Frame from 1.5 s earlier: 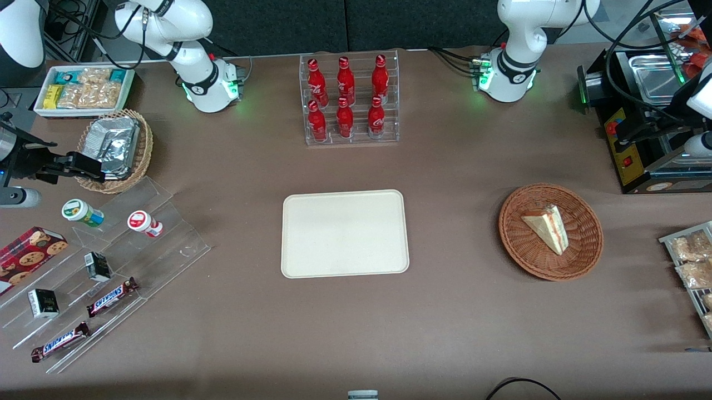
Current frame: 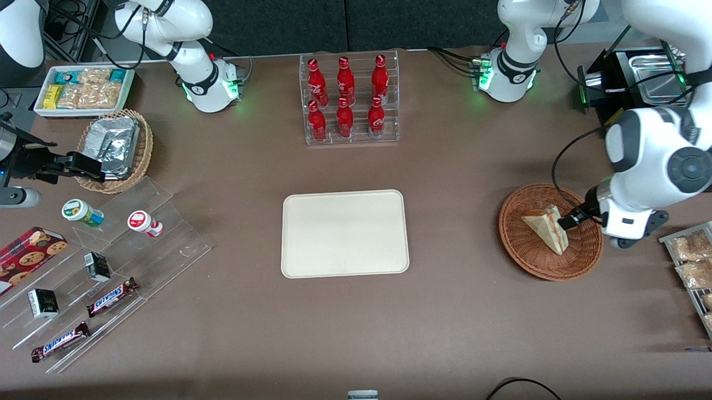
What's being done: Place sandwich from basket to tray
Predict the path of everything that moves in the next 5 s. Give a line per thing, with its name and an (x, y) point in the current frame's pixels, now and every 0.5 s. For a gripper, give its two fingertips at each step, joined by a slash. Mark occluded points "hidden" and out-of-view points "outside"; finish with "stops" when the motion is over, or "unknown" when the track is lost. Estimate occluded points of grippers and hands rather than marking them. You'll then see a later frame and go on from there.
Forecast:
triangular sandwich: (548, 228) (548, 228) (548, 228) (548, 221) (547, 209) hidden (381, 217) (368, 222) (354, 227) (342, 232) (341, 232)
gripper: (563, 222)/(590, 203) (544, 227)/(568, 209) (536, 235)/(556, 218) (552, 227)/(561, 220) (535, 207)/(541, 203) (439, 190)/(446, 188) (372, 208)/(378, 207) (346, 222)/(351, 222) (341, 223)/(346, 224) (333, 224)/(355, 223) (383, 212)/(417, 211)

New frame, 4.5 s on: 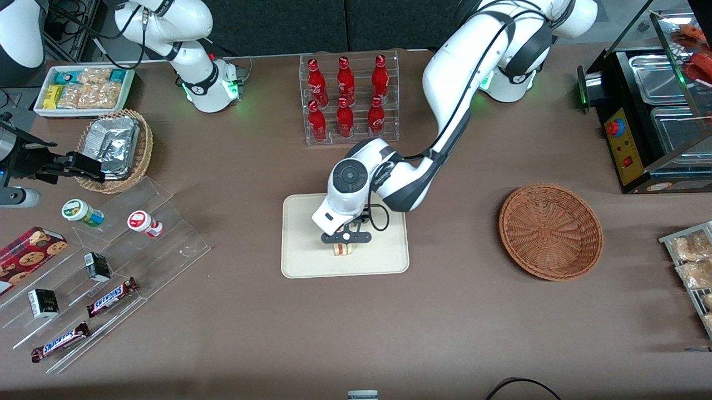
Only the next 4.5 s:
gripper: (333, 224)/(354, 223) (382, 213)/(416, 211) (468, 199)/(504, 201) (543, 184)/(581, 188) (595, 151)/(638, 154) (614, 137)/(661, 138) (613, 136)/(662, 135) (611, 138)/(661, 137) (603, 134)/(653, 135) (615, 137)/(665, 137)

